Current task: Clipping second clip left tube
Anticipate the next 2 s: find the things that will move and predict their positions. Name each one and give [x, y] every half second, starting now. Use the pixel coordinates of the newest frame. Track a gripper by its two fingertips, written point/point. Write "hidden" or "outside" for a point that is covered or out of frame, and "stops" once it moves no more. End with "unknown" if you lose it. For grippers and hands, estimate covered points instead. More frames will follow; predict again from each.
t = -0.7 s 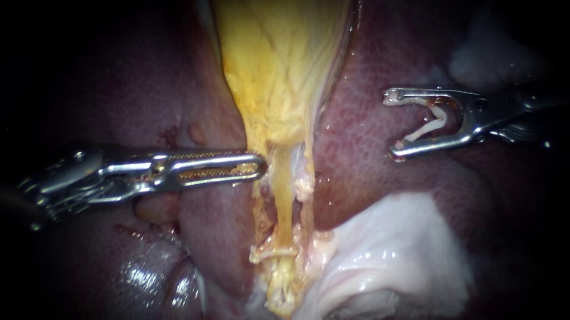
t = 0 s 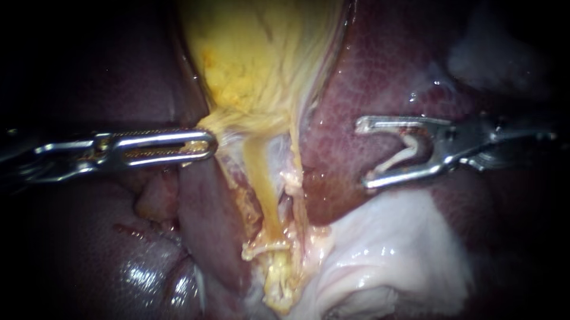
white surgical clip: [393, 149] [355, 183] [317, 216] [280, 250] [257, 256]
left gripper: [216, 144]/[212, 140] [213, 142]/[209, 138] [211, 139]/[205, 136] [208, 137]/[202, 133] [212, 138]/[207, 134]
right gripper: [356, 124]/[364, 185] [320, 159]/[330, 217] [284, 194]/[295, 249] [248, 228]/[260, 282] [228, 254]/[233, 271]

